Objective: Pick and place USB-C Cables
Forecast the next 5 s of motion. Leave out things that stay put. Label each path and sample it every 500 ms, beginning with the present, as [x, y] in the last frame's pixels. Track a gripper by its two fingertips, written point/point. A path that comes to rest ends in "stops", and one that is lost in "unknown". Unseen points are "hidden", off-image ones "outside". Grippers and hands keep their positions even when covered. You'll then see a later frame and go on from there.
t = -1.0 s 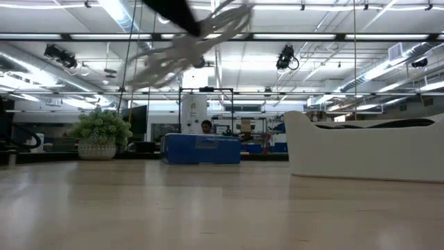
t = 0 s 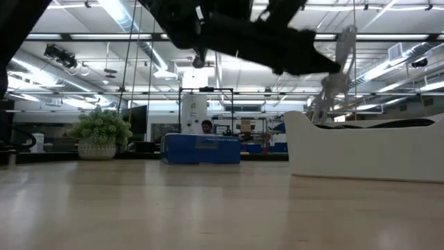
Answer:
coiled white USB-C cable: [336, 78] [398, 111] [393, 117] stops
robot's left gripper: [333, 66]/[335, 67] [333, 86]/[337, 92] [317, 62]/[322, 64] [291, 44]/[292, 45] [246, 43]/[247, 43] [193, 15]/[193, 13] [151, 7]/[151, 3] [123, 15]/[122, 11] [115, 30]/[115, 28] [105, 33]/[105, 33] [96, 38]/[96, 37]
robot's right gripper: outside outside outside outside outside outside outside [349, 4]/[339, 15] [350, 10]/[339, 22] [348, 5]/[339, 17] [341, 16]/[335, 25]

